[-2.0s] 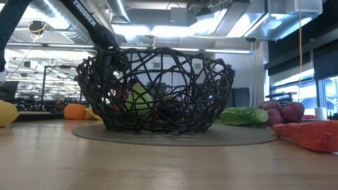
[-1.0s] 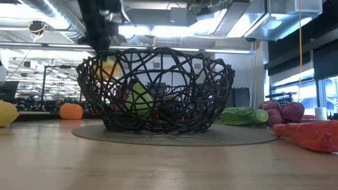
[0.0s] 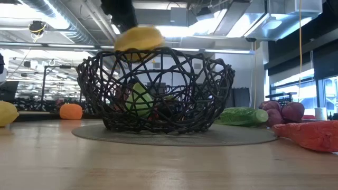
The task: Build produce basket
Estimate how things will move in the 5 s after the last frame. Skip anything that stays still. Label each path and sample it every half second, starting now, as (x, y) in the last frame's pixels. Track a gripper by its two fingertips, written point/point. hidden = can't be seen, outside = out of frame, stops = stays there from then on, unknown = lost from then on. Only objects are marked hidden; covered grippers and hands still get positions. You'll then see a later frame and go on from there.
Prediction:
yellow starfruit: (139, 43) (157, 84) (159, 96) (160, 104) stops
robot's left gripper: (137, 33)/(137, 32) (155, 71)/(155, 71) (159, 92)/(159, 92) (160, 93)/(160, 93) (160, 85)/(160, 84) (140, 52)/(142, 48) (79, 35)/(84, 30) (12, 25)/(20, 23) (59, 49)/(66, 48) (83, 64)/(90, 63) (78, 81)/(84, 81)
robot's right gripper: outside outside outside outside outside outside outside outside outside outside (187, 13)/(186, 16)

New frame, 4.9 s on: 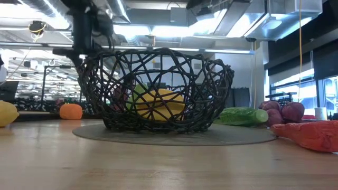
robot's left gripper: (83, 77)/(89, 77) (77, 87)/(83, 87) (77, 87)/(83, 87) (77, 87)/(83, 87) (77, 87)/(82, 87) (75, 87)/(89, 87) (79, 87)/(98, 87) (83, 96)/(99, 97) (75, 100)/(91, 103) (73, 105)/(90, 107) (71, 104)/(88, 105)
robot's right gripper: (189, 7)/(187, 10) (180, 29)/(180, 31) (174, 31)/(175, 33) stops

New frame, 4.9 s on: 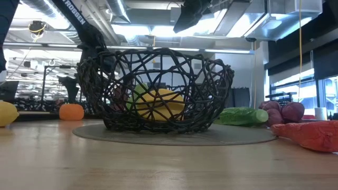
orange: (71, 112) (71, 112) (71, 112) (70, 112) (70, 112) (70, 112) (68, 112) (64, 112) (64, 112) (67, 111) (77, 99)
robot's left gripper: (71, 104)/(89, 104) (72, 95)/(87, 98) (71, 100)/(85, 104) (67, 107)/(81, 111) (71, 109)/(86, 113) (68, 108)/(83, 112) (63, 106)/(77, 110) (62, 104)/(72, 109) (64, 105)/(74, 109) (65, 105)/(75, 108) (75, 93)/(84, 95)
robot's right gripper: (174, 31)/(175, 33) (174, 31)/(175, 33) (174, 31)/(175, 33) (174, 31)/(175, 33) (174, 31)/(175, 33) (174, 31)/(175, 33) (174, 31)/(175, 33) (174, 31)/(175, 33) (174, 31)/(175, 33) (174, 31)/(175, 33) (170, 27)/(170, 28)

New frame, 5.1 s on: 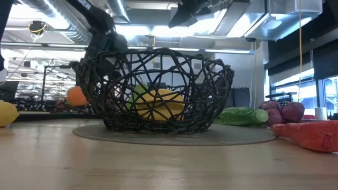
yellow starfruit: (160, 105) (160, 105) (160, 105) (177, 105) (182, 105) stops
orange: (79, 96) (96, 72) (120, 66) (133, 98) (135, 106) stops
green pear: (139, 101) (139, 101) (139, 101) (152, 103) (155, 103) stops
robot's left gripper: (79, 90)/(88, 91) (96, 66)/(103, 64) (118, 52)/(124, 44) (131, 52)/(139, 43) (130, 49)/(139, 43) (125, 44)/(133, 40) (121, 43)/(128, 39) (121, 43)/(127, 39) (117, 44)/(123, 41) (115, 45)/(121, 40) (135, 66)/(142, 61)
robot's right gripper: (169, 26)/(170, 27) (171, 26)/(172, 27) (185, 14)/(185, 16) (193, 17)/(192, 19) (196, 14)/(195, 18) (190, 16)/(192, 20) (190, 27)/(193, 31) (193, 30)/(195, 32) (189, 35)/(192, 37) (186, 58)/(187, 58) (188, 61)/(187, 61)

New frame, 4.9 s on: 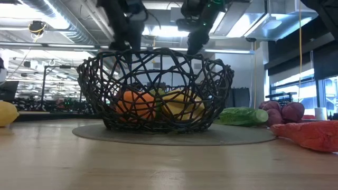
robot's left gripper: (133, 62)/(139, 57) (150, 88)/(156, 84) (153, 93)/(157, 90) (155, 101)/(156, 99) (157, 103)/(157, 105) (159, 105)/(158, 107) (160, 106)/(159, 107) (159, 104)/(158, 105) stops
robot's right gripper: (187, 61)/(186, 61) (190, 63)/(190, 63) (190, 75)/(188, 75) (191, 87)/(187, 87) stops

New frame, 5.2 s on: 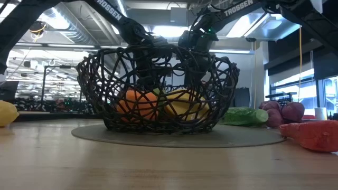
orange: (137, 106) (138, 102) (135, 103) (130, 106) stops
black wire basket: (158, 89) (160, 78) (158, 79) (155, 88) stops
round grey placemat: (179, 135) (185, 137) stops
robot's left gripper: (160, 104)/(158, 106) (160, 107)/(157, 110) (160, 107)/(158, 110) (160, 107)/(159, 110) (159, 107)/(159, 109) (157, 107)/(156, 109) (155, 106)/(156, 107) (153, 107)/(153, 108) (152, 107)/(153, 108) (151, 107)/(152, 108) (149, 107)/(150, 108)
robot's right gripper: (189, 87)/(186, 87) (189, 87)/(185, 86) (189, 87)/(185, 86) (189, 87)/(185, 86) (189, 87)/(185, 86) (189, 87)/(185, 86) (188, 87)/(184, 86) (186, 86)/(183, 85) (181, 84)/(177, 82) (192, 88)/(186, 87) (207, 81)/(199, 84)

